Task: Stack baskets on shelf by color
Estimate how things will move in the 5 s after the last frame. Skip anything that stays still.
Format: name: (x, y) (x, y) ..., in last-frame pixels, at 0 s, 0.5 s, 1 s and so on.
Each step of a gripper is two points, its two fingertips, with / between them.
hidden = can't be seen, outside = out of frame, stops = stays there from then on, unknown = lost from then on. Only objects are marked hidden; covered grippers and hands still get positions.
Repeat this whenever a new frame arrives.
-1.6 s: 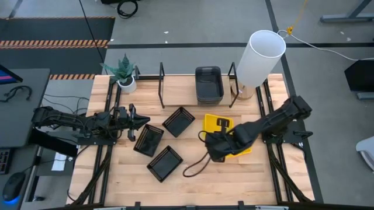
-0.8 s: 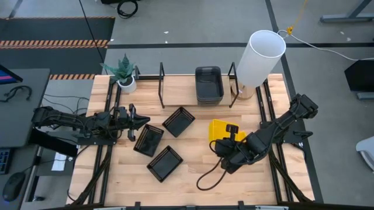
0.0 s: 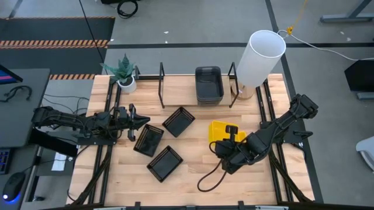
yellow basket: (224, 134) (229, 137) (232, 140) (233, 142) (234, 145) stops
robot's right gripper: (219, 146)/(219, 146) (222, 152)/(222, 152) (226, 150)/(226, 150) (229, 152)/(229, 151) (234, 157)/(233, 156) (230, 157)/(231, 152) (224, 151)/(225, 144) (221, 147)/(222, 139) stops

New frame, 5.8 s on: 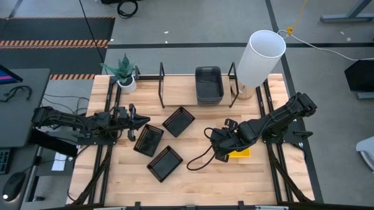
robot's right gripper: (217, 144)/(219, 137) (212, 141)/(214, 134) (197, 140)/(199, 132) (192, 139)/(195, 132) (188, 130)/(191, 123) (181, 125)/(184, 117) (180, 125)/(183, 118) (180, 125)/(183, 118) (180, 124)/(183, 117) (189, 128)/(191, 121) (192, 130)/(194, 124)

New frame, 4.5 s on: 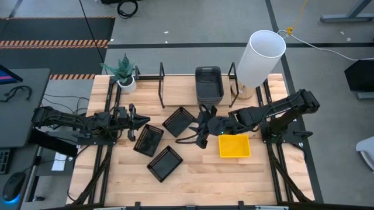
robot's right gripper: (189, 128)/(191, 121) (192, 130)/(194, 124) (191, 126)/(194, 121) (190, 123)/(192, 118) (190, 124)/(192, 118) (190, 124)/(192, 119) (190, 128)/(192, 123) (190, 142)/(192, 135) (178, 161)/(178, 154) (171, 176)/(170, 170) (170, 175)/(169, 169)

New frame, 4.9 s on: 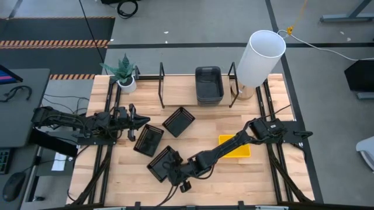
black mesh basket: (165, 163) (165, 163) (171, 159) (174, 148) (176, 138) (178, 128) (180, 119) (179, 119) (179, 120) stops
robot's right gripper: (171, 177)/(169, 171) (172, 172)/(171, 168) (176, 169)/(176, 169) (179, 158)/(179, 158) (184, 141)/(184, 140) (185, 127)/(185, 127) (186, 127)/(186, 127) (186, 128)/(186, 128) (187, 129)/(187, 128) stops

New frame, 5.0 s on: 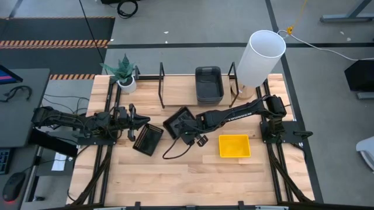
robot's left gripper: (150, 118)/(150, 119) (150, 118)/(150, 119) (150, 118)/(150, 119) (150, 118)/(150, 119) (150, 118)/(150, 119) (145, 134)/(145, 136) (144, 148)/(144, 151) (145, 148)/(144, 156) (144, 152)/(143, 156) (140, 159)/(140, 159) (144, 156)/(144, 156)
robot's right gripper: (187, 131)/(186, 130) (188, 135)/(186, 132) (179, 135)/(178, 131) (182, 142)/(182, 137) (184, 139)/(184, 134) (195, 142)/(195, 138) stops

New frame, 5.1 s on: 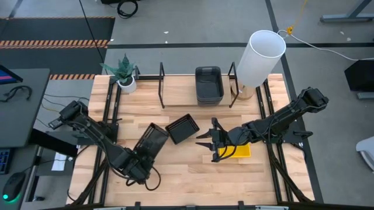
black mesh basket: (182, 129) (182, 129) (182, 129) (182, 129) (181, 129) (180, 130) (182, 130) (181, 130) (179, 120) (177, 110) (175, 100)
black mesh basket: (182, 129) (182, 129) (182, 129) (182, 129) (181, 129) (180, 130) (182, 130) (181, 130) (179, 120) (177, 110) (175, 101)
black mesh basket: (151, 141) (165, 133) (178, 125) (183, 126) (181, 129) (180, 129) (182, 129) (181, 129) (179, 119) (177, 109) (175, 100)
robot's left gripper: (146, 155)/(146, 155) (159, 144)/(159, 144) (172, 132)/(172, 132) (172, 133)/(172, 134) (172, 135)/(169, 137) (174, 133)/(168, 138) (169, 135)/(165, 139) (171, 136)/(168, 140) (169, 141)/(169, 142) (172, 130)/(172, 131) (172, 113)/(172, 113)

